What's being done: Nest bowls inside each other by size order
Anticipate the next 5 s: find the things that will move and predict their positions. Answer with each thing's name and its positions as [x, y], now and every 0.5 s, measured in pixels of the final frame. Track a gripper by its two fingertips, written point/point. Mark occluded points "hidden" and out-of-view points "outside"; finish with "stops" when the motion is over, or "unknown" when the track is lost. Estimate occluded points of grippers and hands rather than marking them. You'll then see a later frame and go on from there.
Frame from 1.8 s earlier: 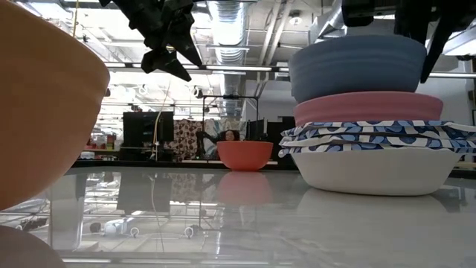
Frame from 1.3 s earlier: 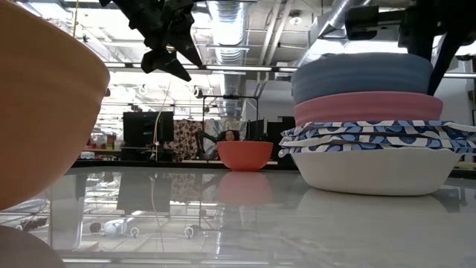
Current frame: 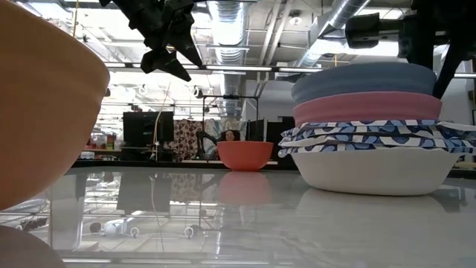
blue bowl: [364, 98] [351, 78] [356, 78] [358, 78] [360, 91] [361, 100] [361, 100] [361, 100] [361, 100] [361, 100] [360, 106]
robot's right gripper: [438, 106]/[430, 105] [430, 86]/[421, 86] [428, 86]/[420, 87] [429, 86]/[420, 86] [434, 84]/[419, 86] [442, 84]/[408, 88] [441, 69]/[408, 74] [435, 53]/[432, 53] [427, 61]/[425, 61] [423, 63]/[422, 63] [428, 75]/[427, 75]

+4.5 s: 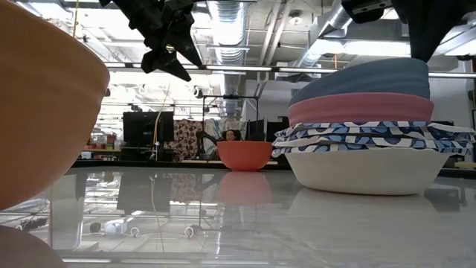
blue bowl: [361, 100] [360, 106] [360, 108] stops
robot's right gripper: [423, 63]/[422, 63] [428, 75]/[427, 75] [422, 80]/[421, 80] [437, 87]/[435, 87] [436, 60]/[434, 61] outside outside outside outside outside outside

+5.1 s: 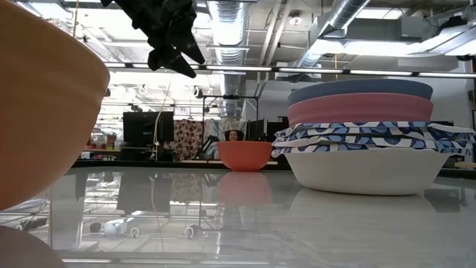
cream bowl: hidden hidden hidden hidden hidden hidden hidden [463, 10] [423, 22] [382, 33] [370, 54]
robot's right gripper: outside outside outside outside outside outside outside [467, 32]/[466, 33] [387, 55]/[387, 56] [349, 68]/[349, 69] [341, 90]/[340, 90]

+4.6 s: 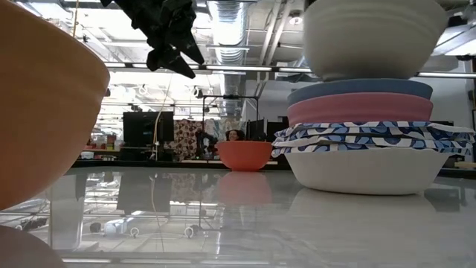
cream bowl: [374, 36] [369, 59] [365, 82] [361, 86] [364, 88] [367, 90] [369, 94] [361, 99] [354, 107] [355, 103] [356, 103]
robot's right gripper: [346, 73]/[346, 73] [336, 91]/[336, 91] [333, 111]/[332, 111] [325, 113]/[325, 113] [329, 115]/[328, 115] [333, 116]/[333, 116] [339, 117]/[338, 117] [341, 114]/[334, 119] [327, 95]/[320, 102] [331, 81]/[328, 86] [369, 60]/[369, 61]

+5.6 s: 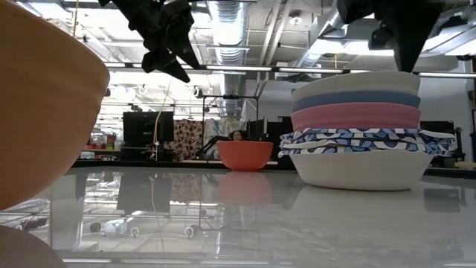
robot's left gripper: [190, 80]/[198, 68] [190, 80]/[198, 68] [190, 80]/[198, 68] [190, 80]/[198, 68] [190, 80]/[199, 68] [193, 74]/[196, 57] [192, 68]/[194, 50] [192, 70]/[196, 53] stops
robot's right gripper: [407, 72]/[406, 72] [416, 86]/[416, 86] [410, 86]/[410, 86] [406, 84]/[406, 84] [357, 49]/[357, 50] [331, 61]/[330, 61] [309, 75]/[309, 75] [322, 90]/[327, 91] [326, 111]/[335, 112] [331, 138]/[340, 137] [327, 143]/[336, 142]

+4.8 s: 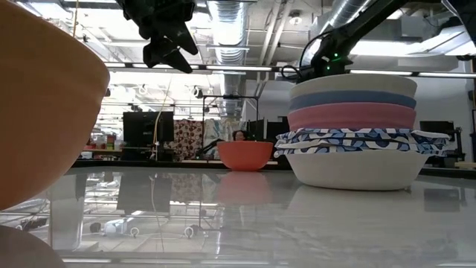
teal bowl: hidden hidden hidden hidden hidden hidden hidden [309, 132] [302, 114] [292, 100] [284, 86]
robot's right gripper: [331, 143]/[340, 142] [326, 142]/[333, 142] [323, 143]/[330, 142] [335, 157]/[341, 156] [336, 156]/[336, 156] [335, 156]/[335, 156] [324, 141]/[324, 141] [321, 126]/[321, 126] [310, 110]/[310, 110] [296, 98]/[296, 98] [285, 93]/[285, 93]

